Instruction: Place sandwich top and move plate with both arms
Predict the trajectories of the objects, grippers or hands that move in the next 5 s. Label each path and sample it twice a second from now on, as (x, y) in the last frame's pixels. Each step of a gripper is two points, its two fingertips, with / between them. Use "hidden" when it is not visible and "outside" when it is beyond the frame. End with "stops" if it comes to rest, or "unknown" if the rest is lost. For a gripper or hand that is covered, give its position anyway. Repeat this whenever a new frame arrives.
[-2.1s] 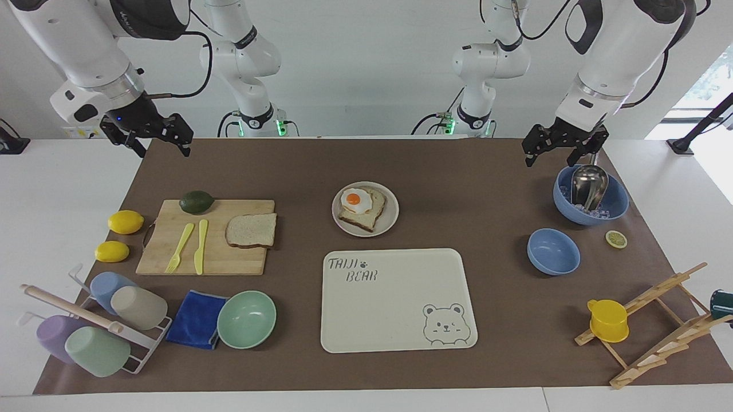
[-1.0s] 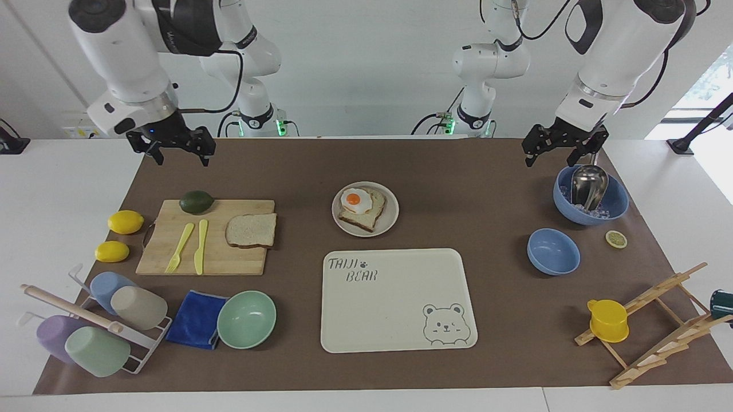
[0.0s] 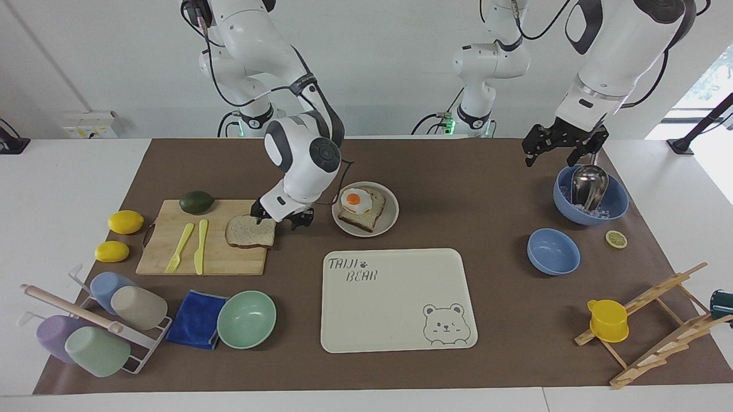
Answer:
plain bread slice: (251, 230) (251, 230) (251, 230) (248, 230) (264, 217) (309, 193) (344, 193) (358, 193) (353, 203) (362, 205) (366, 206)
robot's left gripper: (531, 164)/(570, 163) (531, 164)/(570, 163) (531, 164)/(570, 163) (531, 164)/(570, 163) (531, 164)/(570, 164) (534, 164)/(573, 163) (551, 165)/(588, 163) stops
robot's right gripper: (258, 221)/(290, 228) (255, 227)/(285, 232) (258, 229)/(283, 231) (260, 229)/(271, 230) (271, 214)/(275, 215) (317, 179)/(320, 180) (356, 182)/(359, 182) (366, 186)/(369, 186) (360, 195)/(364, 195) (373, 197)/(378, 198) (363, 197)/(391, 199)

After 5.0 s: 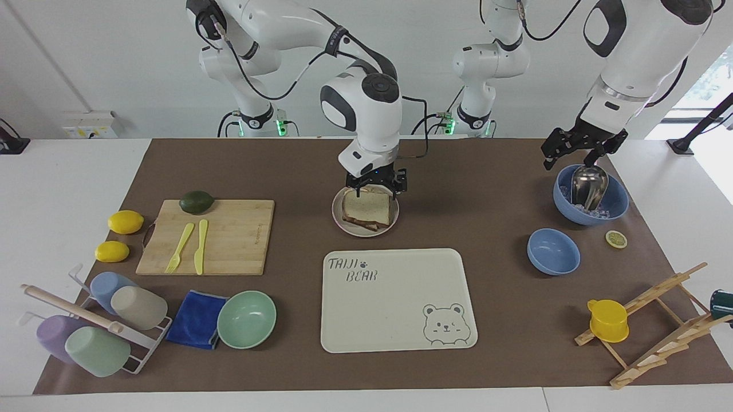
robot's left gripper: (550, 167)/(587, 164) (527, 176)/(562, 174) (454, 186)/(486, 189) (406, 198)/(436, 202) (395, 206)/(422, 210) (394, 208)/(417, 212) (390, 210)/(411, 213) (391, 211)/(409, 214) (393, 212)/(406, 214) (394, 211)/(399, 212) (395, 211)/(396, 211)
robot's right gripper: (360, 196)/(391, 199) (318, 187)/(353, 192) (237, 193)/(274, 198) (182, 164)/(221, 168) (178, 160)/(217, 163) (174, 160)/(213, 164) (159, 160)/(197, 164) (159, 157)/(198, 159) (149, 151)/(188, 152) (140, 150)/(181, 152) (140, 150)/(181, 152)

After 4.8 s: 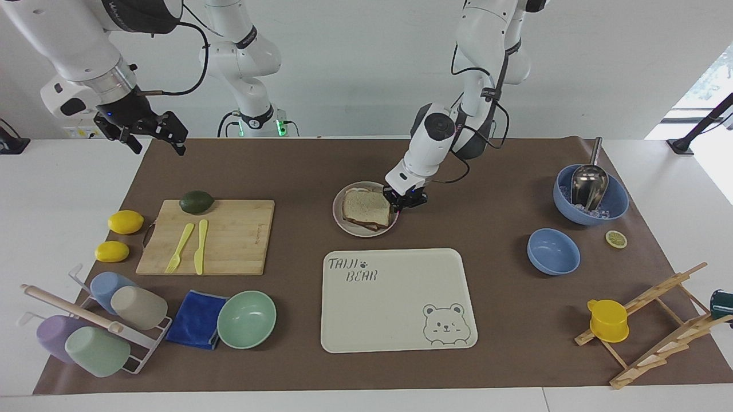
plain bread slice: (366, 206) (366, 207) (376, 210) (391, 237) (398, 272) (405, 294) stops
round beige plate: (365, 209) (366, 209) (376, 212) (389, 237) (395, 272) (402, 295) stops
bread slice with egg topping: (364, 211) (364, 211) (375, 214) (389, 239) (396, 274) (403, 294) stops
robot's left gripper: (395, 211)/(396, 211) (395, 210)/(396, 210) (410, 210)/(412, 210) (429, 230)/(431, 230) (432, 267)/(433, 267) (437, 287)/(438, 287) (436, 289)/(441, 288) (441, 289)/(471, 287) (487, 266)/(521, 261) (518, 211)/(555, 206) (529, 168)/(567, 165)

